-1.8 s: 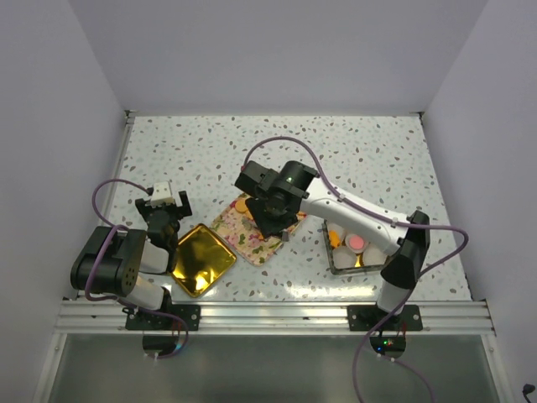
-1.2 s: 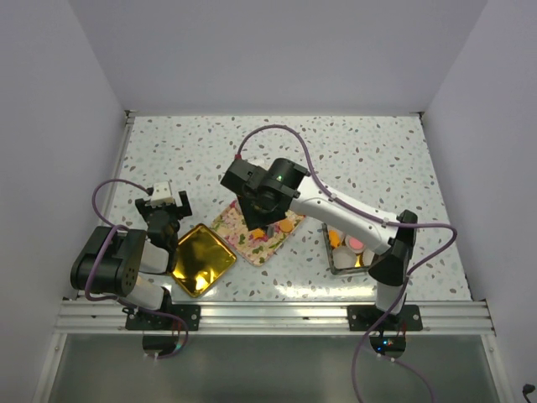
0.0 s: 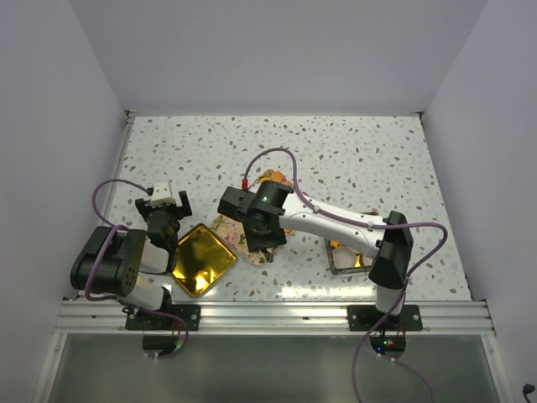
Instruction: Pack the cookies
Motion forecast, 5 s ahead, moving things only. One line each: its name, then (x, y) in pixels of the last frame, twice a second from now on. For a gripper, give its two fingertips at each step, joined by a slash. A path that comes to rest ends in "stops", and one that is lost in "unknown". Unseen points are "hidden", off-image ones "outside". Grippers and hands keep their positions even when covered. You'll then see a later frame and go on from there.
metal tongs: (263, 239) (261, 249) (260, 255) (256, 244) (266, 238) (276, 232) (274, 230) (267, 238) (265, 238) (267, 245) (265, 244)
robot's right gripper: (260, 250)/(274, 246) (260, 259)/(274, 256) (259, 261)/(270, 259) (250, 250)/(259, 249) (269, 244)/(277, 244) (274, 237)/(286, 237) (271, 240)/(286, 240) (264, 246)/(278, 245) (259, 244)/(272, 243) (263, 254)/(276, 253) (260, 250)/(271, 248)

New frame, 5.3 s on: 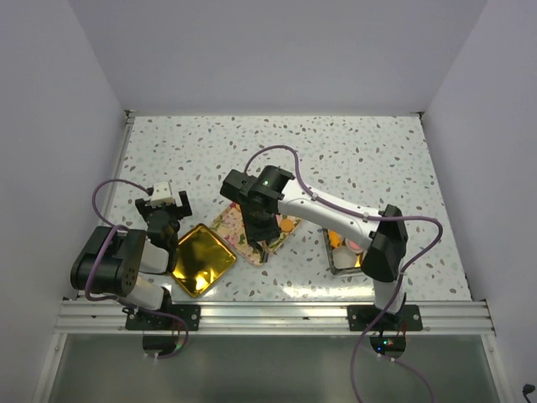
metal tongs: (260, 237) (282, 226) (305, 217) (341, 230) (360, 242) (371, 246) (374, 244) (368, 239) (352, 236) (347, 238) (336, 224)
square tin with paper cups: (357, 243) (357, 243) (357, 243) (357, 243) (357, 243) (357, 243) (357, 243) (357, 243) (357, 243) (357, 243) (349, 236)
orange fish-shaped cookie: hidden hidden hidden (318, 209) (330, 214) (337, 214) (347, 230) (356, 249) (356, 249) (356, 249) (348, 240)
robot's right gripper: (256, 246)/(266, 244) (258, 238)/(267, 236) (302, 221)/(311, 221) (341, 235)/(350, 237) (363, 251)/(371, 252) (375, 258)/(383, 259) (383, 256)/(394, 257) (371, 245)/(379, 246) (346, 240)/(353, 241) (344, 244)/(351, 244) (338, 240)/(345, 240)

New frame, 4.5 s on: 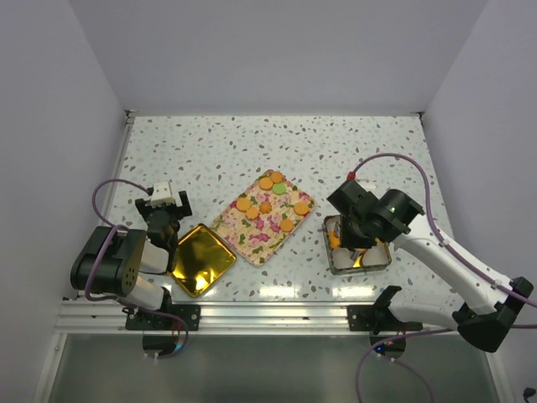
metal tongs: (347, 238) (335, 222) (323, 207) (320, 198) (328, 202) (321, 213) (309, 213) (274, 211) (267, 207) (259, 208) (256, 205)
square tin with paper cups: (357, 243) (349, 235) (341, 226) (336, 219) stops
orange fish-shaped cookie: (356, 249) (347, 240) (339, 231) (334, 223) stops
robot's left gripper: (153, 198)/(181, 193) (153, 198)/(181, 193) (153, 198)/(181, 193) (153, 198)/(181, 193) (153, 198)/(181, 193) (152, 196)/(181, 192) (165, 189)/(192, 182) (167, 204)/(195, 196) (168, 212)/(196, 204) (168, 215)/(197, 208) (173, 215)/(201, 209)
robot's right gripper: (344, 244)/(351, 244) (337, 238)/(343, 238) (316, 216)/(322, 216) (317, 200)/(323, 199) (327, 203)/(333, 203) (321, 219)/(327, 219) (313, 218)/(319, 217) (274, 214)/(282, 212) (263, 211)/(275, 208) (254, 218)/(266, 214) (253, 215)/(265, 211)

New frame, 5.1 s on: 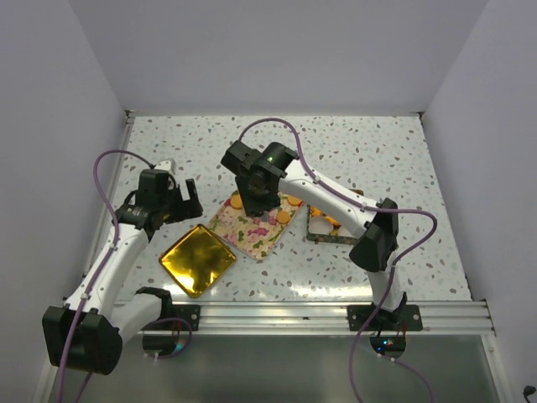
metal tongs: (256, 204) (255, 207) (255, 207) (290, 193) (328, 207) (342, 226) (334, 226) (318, 205) (287, 199) (270, 198) (268, 196)
round orange cookie: hidden hidden hidden (287, 186) (316, 199) (328, 217) (322, 226) (323, 231) stops
robot's right gripper: (254, 215)/(266, 211) (252, 216)/(264, 213) (251, 214)/(260, 210) (275, 201)/(284, 198) (339, 204)/(350, 204) (341, 226)/(351, 227) (334, 232)/(348, 233) (319, 198)/(334, 200) (276, 203)/(290, 201) (265, 203)/(280, 200) (263, 204)/(277, 200)

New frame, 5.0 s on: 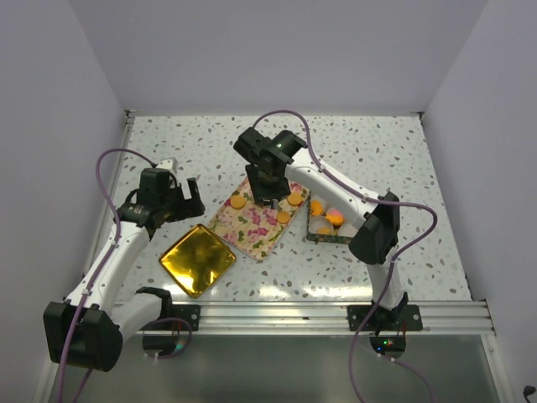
metal tongs: (268, 196) (268, 196) (267, 198) (266, 196) (283, 194) (311, 194) (354, 218) (367, 237) (368, 234) (363, 208) (347, 154)
orange swirl cookie: hidden hidden hidden (258, 202) (272, 196) (294, 186) (338, 201) (349, 218) (350, 213) (349, 208) (349, 207)
robot's left gripper: (176, 214)/(204, 208) (176, 214)/(204, 208) (176, 213)/(204, 208) (176, 213)/(204, 208) (178, 213)/(206, 208) (180, 214)/(207, 209) (182, 216)/(209, 211) (184, 217)/(212, 213) stops
robot's right gripper: (263, 204)/(277, 200) (264, 203)/(275, 201) (263, 206)/(275, 203) (263, 206)/(273, 204) (270, 195)/(279, 193) (311, 197)/(321, 197) (354, 220)/(364, 222) (367, 241)/(378, 244) (365, 242)/(381, 247) (365, 210)/(382, 215) (349, 154)/(364, 157)

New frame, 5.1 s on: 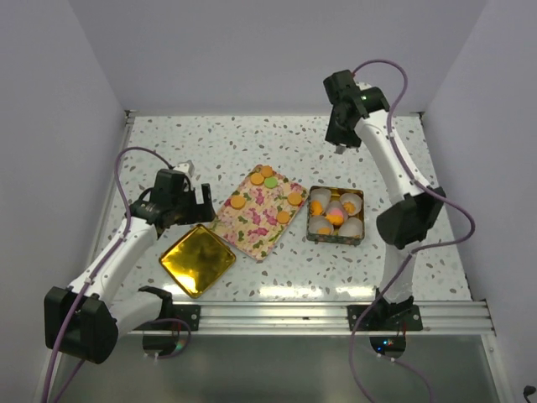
metal tongs: (341, 136) (321, 152) (311, 163) (318, 160) stops
green and gold tin lid: (200, 260) (200, 260) (200, 260) (200, 260) (199, 262) (194, 269) (206, 220) (228, 157) (250, 118) (249, 121) (248, 123)
robot's left gripper: (187, 218)/(215, 215) (180, 225)/(209, 222) (183, 236)/(211, 229) (200, 257)/(227, 254) (208, 278)/(229, 280) (222, 275)/(223, 276) (232, 228)/(232, 228) (260, 156)/(260, 156) (234, 117)/(234, 117) (227, 112)/(227, 112) (225, 119)/(225, 119)
robot's right gripper: (336, 143)/(350, 146) (316, 162)/(328, 164) (302, 174)/(318, 177) (308, 163)/(328, 168) (313, 148)/(336, 156) (319, 167)/(343, 175) (319, 170)/(343, 178) (301, 162)/(314, 172) (309, 148)/(305, 162) (288, 146)/(281, 161) (281, 134)/(275, 145)

